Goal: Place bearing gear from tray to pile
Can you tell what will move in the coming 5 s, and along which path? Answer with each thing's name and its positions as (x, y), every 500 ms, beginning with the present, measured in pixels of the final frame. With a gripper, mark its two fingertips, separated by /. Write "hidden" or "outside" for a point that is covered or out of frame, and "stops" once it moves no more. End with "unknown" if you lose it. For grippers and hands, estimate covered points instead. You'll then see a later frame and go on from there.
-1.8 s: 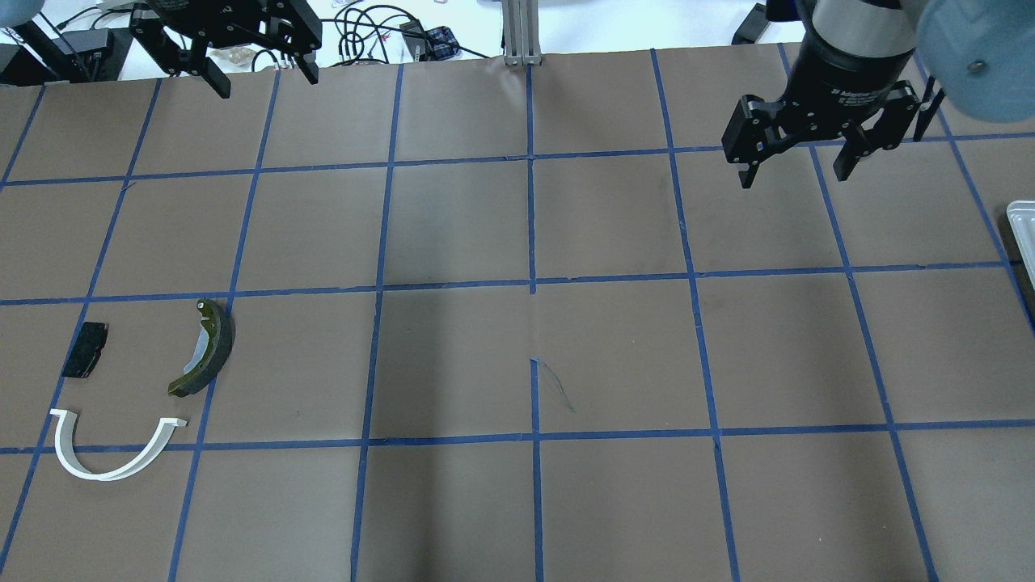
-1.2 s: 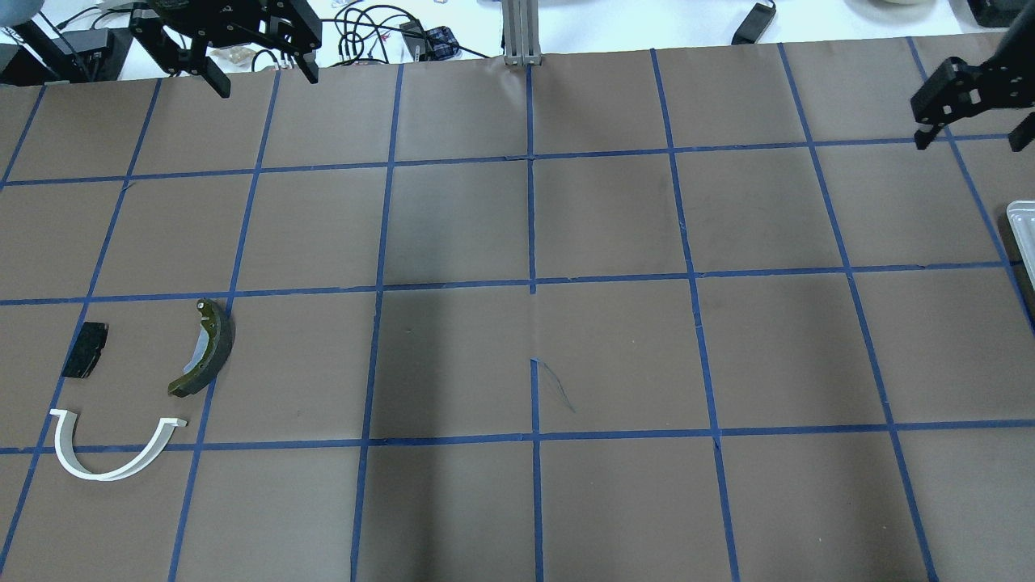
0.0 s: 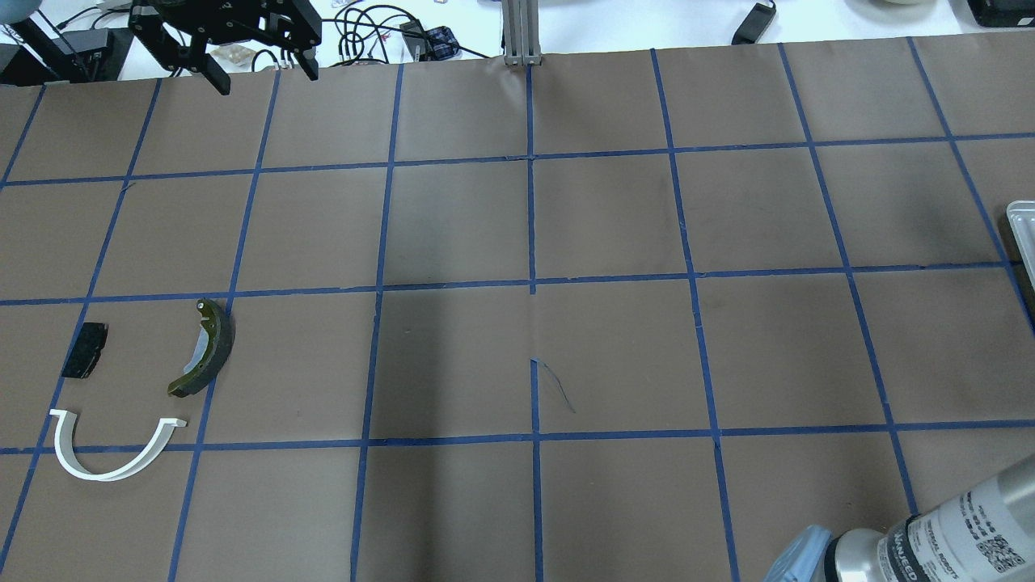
small black bearing gear: hidden hidden hidden hidden hidden hidden hidden hidden hidden (606, 285) (543, 309)
robot's left gripper: (232, 88)/(312, 74) (232, 88)/(312, 74) (232, 89)/(312, 75) (232, 89)/(312, 75) (232, 89)/(312, 75) (232, 89)/(313, 76) (233, 89)/(313, 75) (233, 89)/(313, 76) (246, 98)/(325, 84) (258, 105)/(337, 90) (267, 112)/(345, 97)
robot's right gripper: outside outside outside outside outside outside outside (957, 213)/(975, 211) (723, 234)/(739, 231) (581, 295)/(597, 294) (523, 316)/(539, 317)

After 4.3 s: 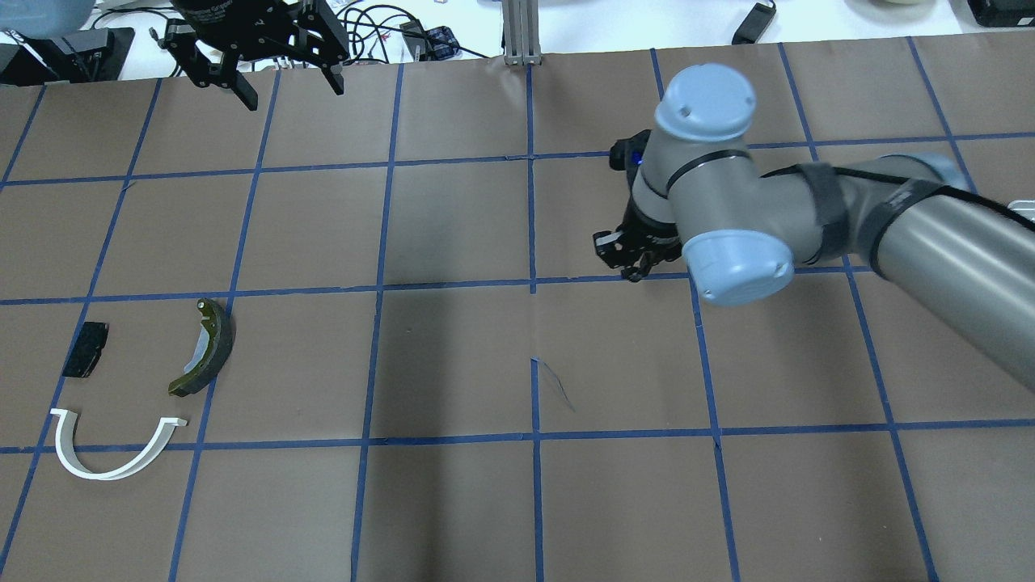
small black bearing gear: (632, 275) (569, 299) (527, 315) (527, 315) (527, 315) (527, 315) (527, 315) (527, 315) (526, 309) (468, 290) (348, 281)
robot's left gripper: (258, 104)/(337, 89) (261, 106)/(340, 91) (272, 132)/(349, 118) (303, 165)/(379, 154) (433, 252)/(501, 245) (481, 321)/(540, 313) (497, 322)/(553, 315) (506, 316)/(552, 311) (522, 311)/(537, 309) (486, 285)/(502, 283) (332, 272)/(349, 270)
robot's right gripper: (626, 273)/(642, 272) (538, 313)/(554, 314) (517, 315)/(533, 317) (557, 273)/(612, 280) (753, 241)/(818, 243) (943, 233)/(1014, 232) outside outside outside outside outside

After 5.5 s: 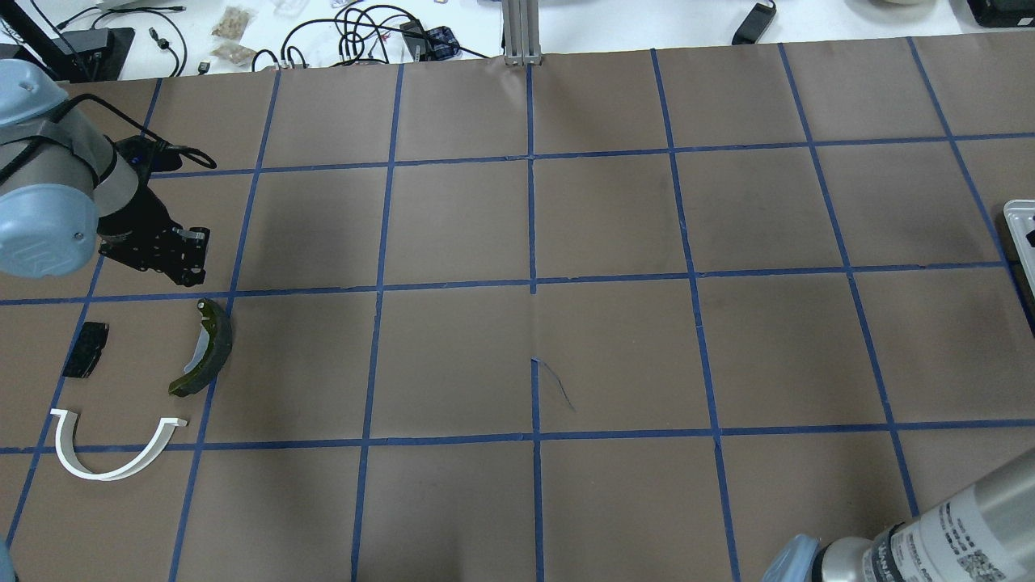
small black bearing gear: (189, 280) (153, 306) (157, 323) (155, 325) (155, 325) (155, 325) hidden hidden hidden hidden hidden
small black bearing gear: hidden (858, 262) (676, 274) (564, 288) (524, 299) (524, 301) (524, 301) (524, 301) (524, 301) (524, 301) (515, 281)
robot's left gripper: (184, 279)/(200, 279) (147, 305)/(162, 305) (133, 308)/(167, 308) (145, 294)/(202, 295) (248, 280)/(307, 276) (312, 288)/(371, 280) (392, 298)/(450, 284) (479, 314)/(534, 299) (496, 316)/(550, 302) (508, 306)/(547, 295) (519, 294)/(533, 290)
robot's right gripper: (1033, 240)/outside (853, 263)/(870, 264) (664, 268)/(680, 269) (547, 287)/(562, 288) (514, 298)/(530, 301) (517, 292)/(571, 302) (640, 248)/(703, 248) (698, 180)/(772, 176) (694, 149)/(780, 139) (702, 170)/(789, 154) (707, 162)/(795, 148)

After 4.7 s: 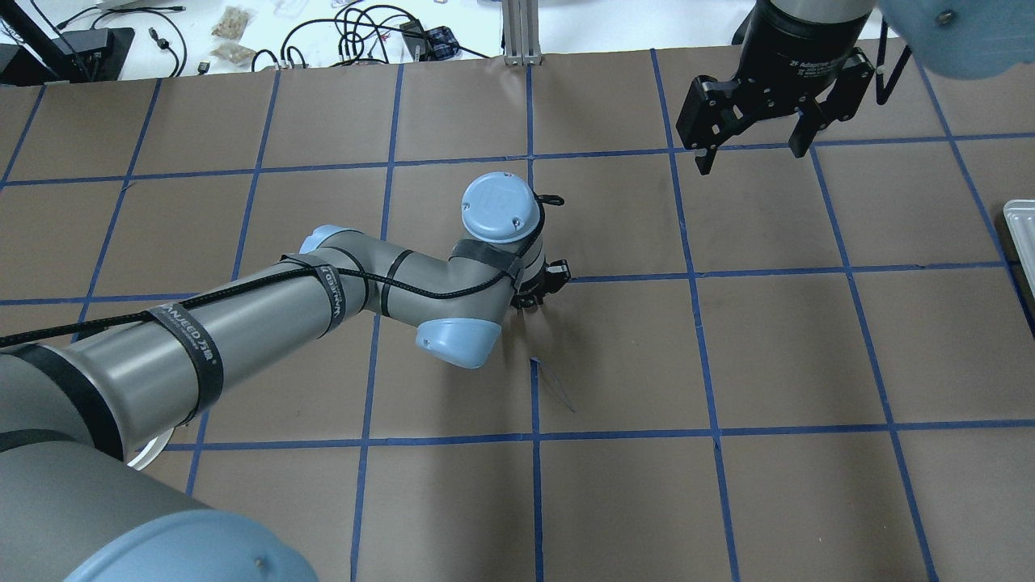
small black bearing gear: (524, 301) (509, 267) (401, 249) (280, 240) (176, 271) (150, 301) (161, 313) (171, 323) stops
robot's left gripper: (515, 304)/(540, 297) (510, 271)/(524, 267) (422, 231)/(438, 229) (271, 239)/(288, 239) (162, 270)/(178, 272) (142, 323)/(157, 324) (168, 333)/(182, 334) (165, 324)/(179, 325) (161, 315)/(175, 317) (144, 310)/(185, 314) (115, 277)/(173, 284)

